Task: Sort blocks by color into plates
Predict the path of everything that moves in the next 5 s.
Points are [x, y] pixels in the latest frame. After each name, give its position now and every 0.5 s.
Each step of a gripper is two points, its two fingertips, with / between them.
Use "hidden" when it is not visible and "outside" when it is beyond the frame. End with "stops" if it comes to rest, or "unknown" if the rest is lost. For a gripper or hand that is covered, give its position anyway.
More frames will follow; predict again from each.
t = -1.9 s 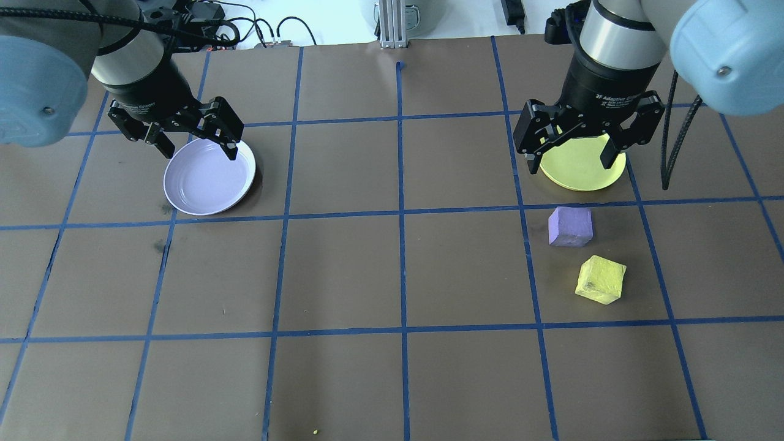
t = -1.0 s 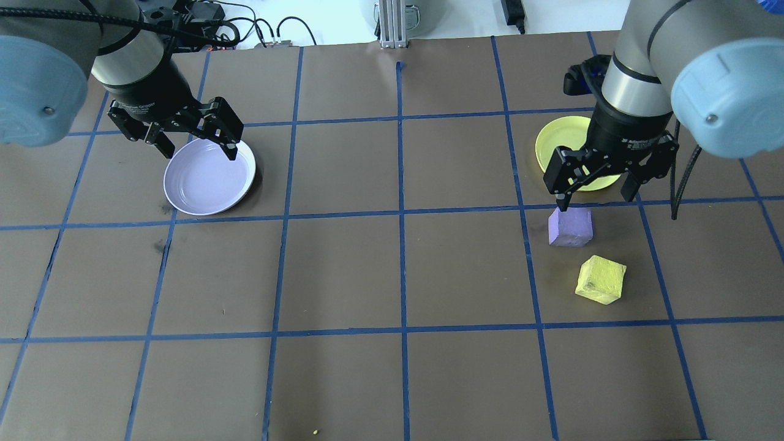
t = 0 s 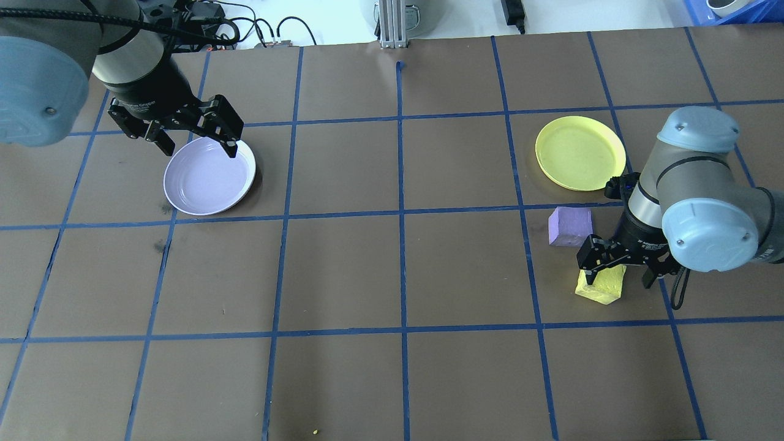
yellow block: [600, 279] [601, 279] [607, 264] [624, 211] [615, 163] [591, 149] [583, 151] [583, 151] [583, 151] [583, 151] hidden
purple block: [570, 227] [570, 227] [570, 227] [570, 227] [570, 227] [570, 227] [570, 227] [570, 227] [570, 227] [557, 226] [492, 227]
right gripper: [589, 283]/[647, 287] [582, 278]/[632, 282] [592, 264]/[631, 260] [610, 211]/[646, 204] [603, 165]/[636, 154] [583, 151]/[620, 138] [574, 156]/[617, 146] [563, 184]/[613, 186] [550, 219]/[600, 223] [538, 227]/[580, 226] [476, 224]/[515, 226]

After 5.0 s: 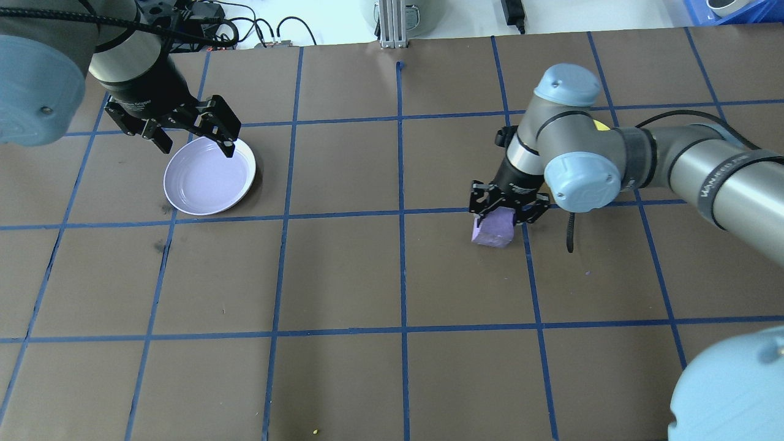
purple block: [494, 227] [412, 241] [348, 253] [337, 255] [337, 255] [337, 255] [337, 255] [337, 255] [336, 255] [330, 256] [266, 195]
left gripper: [167, 152]/[229, 156] [155, 147]/[219, 152] [156, 152]/[219, 156] [176, 162]/[237, 165] [219, 196]/[276, 194] [259, 223]/[314, 219] [292, 247]/[346, 243] [304, 256]/[354, 257] [312, 261]/[355, 263] [309, 257]/[348, 263] [242, 195]/[284, 201]
right gripper: [478, 224]/[517, 225] [396, 236]/[433, 239] [333, 241]/[380, 249] [364, 208]/[416, 221] [437, 183]/[496, 193] [504, 175]/[572, 182] [550, 164]/[627, 168] [555, 159]/[635, 163] [552, 165]/[632, 169] stops

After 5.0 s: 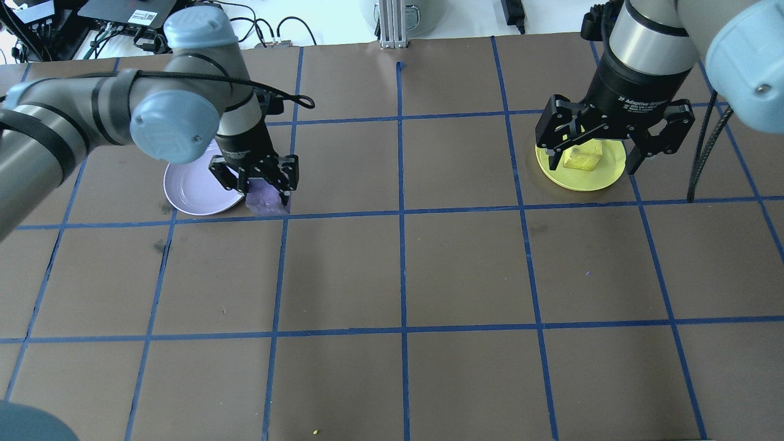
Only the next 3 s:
purple block: [267, 196] [194, 145] [196, 144] [218, 154] stops
left gripper: [244, 196]/[285, 202] [169, 142]/[208, 152] [170, 142]/[208, 152] [163, 146]/[210, 146] [143, 134]/[199, 130] [139, 125]/[202, 115] [136, 120]/[205, 107]

